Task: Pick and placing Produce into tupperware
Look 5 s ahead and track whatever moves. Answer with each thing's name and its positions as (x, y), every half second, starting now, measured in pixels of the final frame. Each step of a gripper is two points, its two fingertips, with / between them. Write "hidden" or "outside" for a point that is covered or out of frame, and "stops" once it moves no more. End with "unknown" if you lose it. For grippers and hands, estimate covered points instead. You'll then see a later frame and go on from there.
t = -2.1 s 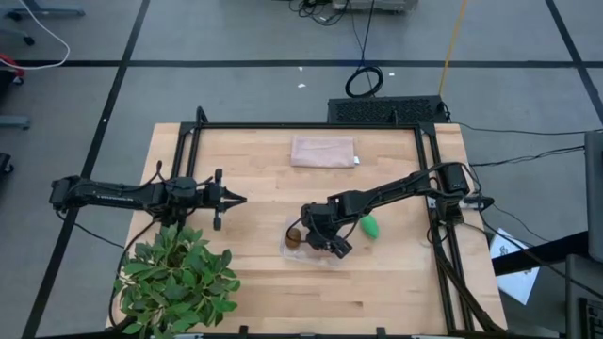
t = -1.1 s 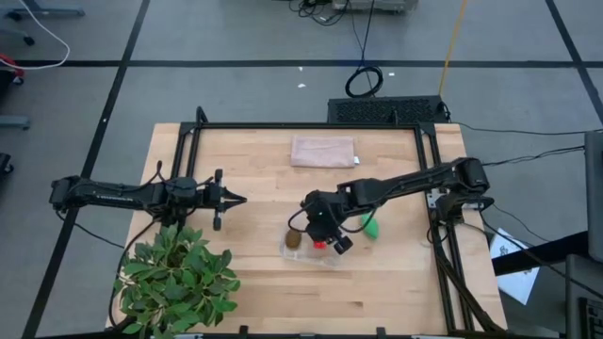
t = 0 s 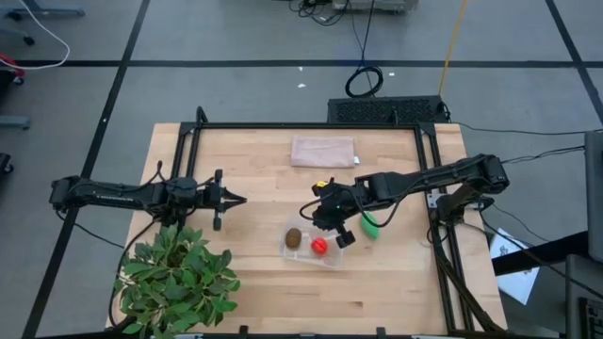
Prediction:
robot's right gripper: (314, 224)/(314, 224) (314, 225)/(314, 225) (335, 192)/(335, 192) (375, 168)/(375, 168) (394, 168)/(394, 168) (404, 174)/(404, 174) (403, 181)/(403, 181) (391, 187)/(391, 187) (387, 190)/(387, 190) (384, 197)/(384, 197) (384, 200)/(384, 200)

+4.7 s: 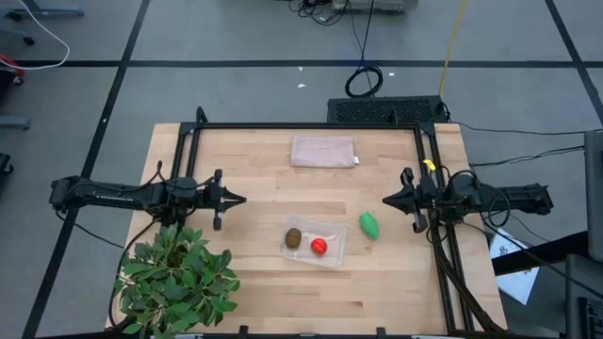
robot's right gripper: (384, 200)/(384, 200) (384, 200)/(384, 200) (383, 201)/(383, 201) (382, 203)/(381, 200) (382, 205)/(381, 198) (376, 208)/(373, 194) (368, 201)/(371, 186) (366, 205)/(373, 192) (364, 211)/(370, 198) (364, 209)/(371, 195) (359, 204)/(364, 189)

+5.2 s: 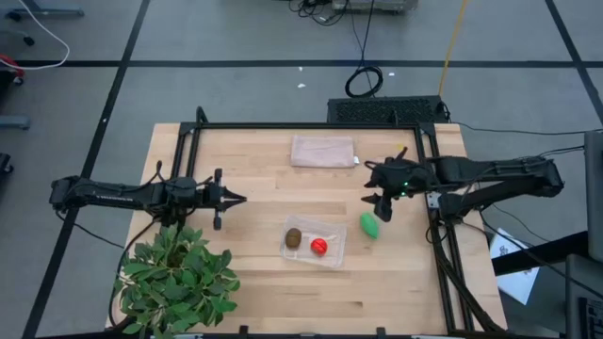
robot's right gripper: (361, 198)/(364, 187) (367, 194)/(367, 194) (367, 199)/(367, 199) (366, 199)/(366, 199) (365, 206)/(366, 203) (366, 218)/(374, 204) (367, 223)/(376, 210) (365, 226)/(375, 214) (364, 229)/(374, 217) stops

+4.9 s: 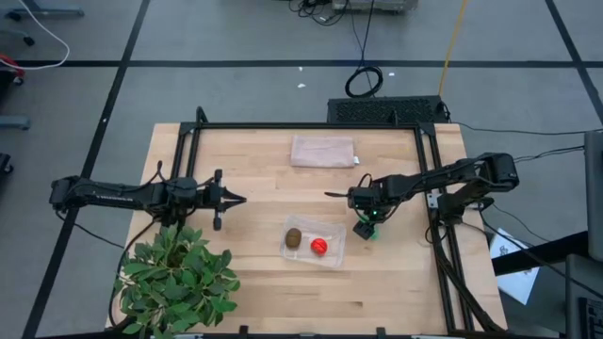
green toy produce with yellow tip: (369, 225) (370, 224) (366, 221) (356, 214) (350, 208) (346, 202) (356, 199) (364, 200) (372, 200) (375, 199) (372, 195)
robot's right gripper: (362, 233)/(372, 220) (364, 232)/(371, 223) (360, 230)/(366, 221) (346, 219)/(348, 210) (344, 215)/(345, 204) (340, 213)/(338, 201) (355, 207)/(352, 193) (367, 208)/(364, 194) (374, 206)/(371, 192) stops

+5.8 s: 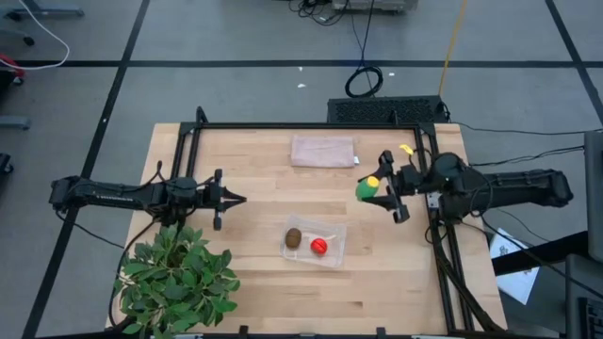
green toy produce with yellow tip: (367, 188) (349, 175) (341, 162) (335, 153) (329, 160) (326, 175) (327, 188) (326, 203) (321, 220) (317, 227) (314, 228)
robot's right gripper: (364, 196)/(360, 181) (347, 185)/(342, 169) (341, 173)/(336, 156) (329, 167)/(325, 150) (328, 169)/(324, 154) (317, 187)/(313, 173) (320, 201)/(315, 188) (327, 211)/(323, 198) (322, 228)/(316, 216) (320, 234)/(313, 223) (315, 234)/(308, 223)

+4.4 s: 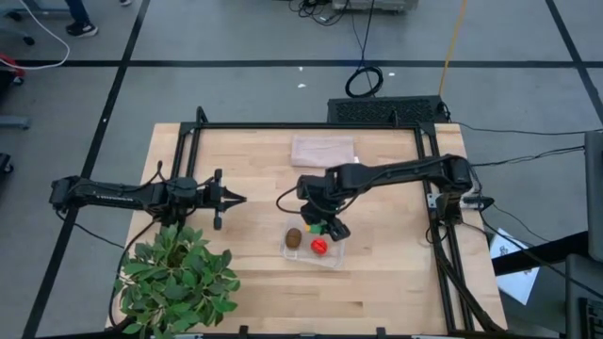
red tomato: (318, 246) (318, 246) (318, 246) (318, 246) (320, 247) (325, 251) (329, 254) stops
green toy produce with yellow tip: (318, 227) (315, 227) (313, 229) (313, 231) (312, 234) (313, 236) (315, 238) (317, 239) (317, 239) (317, 239) hidden
robot's right gripper: (320, 234)/(313, 222) (316, 234)/(309, 223) (315, 234)/(307, 224) (313, 236)/(306, 226) (312, 240)/(303, 230) (316, 242)/(307, 233) (323, 245)/(313, 238) stops

